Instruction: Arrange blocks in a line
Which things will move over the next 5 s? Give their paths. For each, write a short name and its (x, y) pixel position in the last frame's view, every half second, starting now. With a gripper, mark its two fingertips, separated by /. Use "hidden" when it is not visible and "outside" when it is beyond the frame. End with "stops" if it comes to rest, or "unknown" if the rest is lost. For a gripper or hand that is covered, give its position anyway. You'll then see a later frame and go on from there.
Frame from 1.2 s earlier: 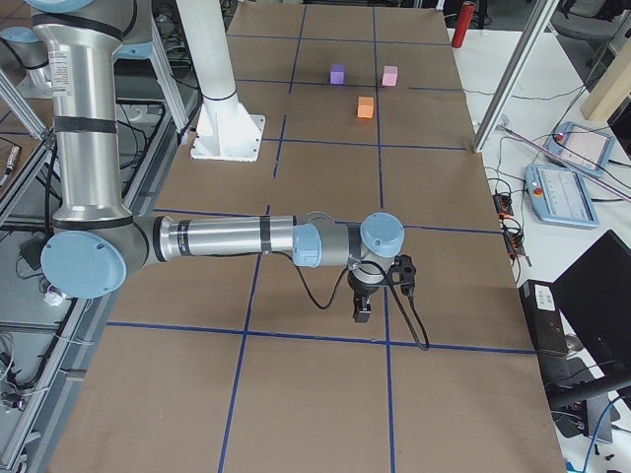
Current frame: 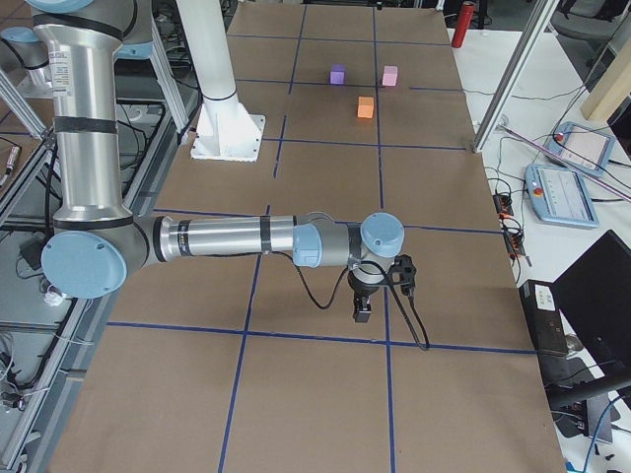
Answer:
orange block: (366, 107) (366, 107) (366, 107) (366, 107) (368, 105) (369, 102) (370, 93) (368, 76) stops
right gripper: outside outside outside (368, 103)/(368, 97) (368, 104)/(368, 97) (368, 105)/(368, 98) (367, 98)/(367, 91) (366, 79)/(367, 74) (365, 77)/(365, 72) (368, 68)/(368, 63) (376, 50)/(376, 45)

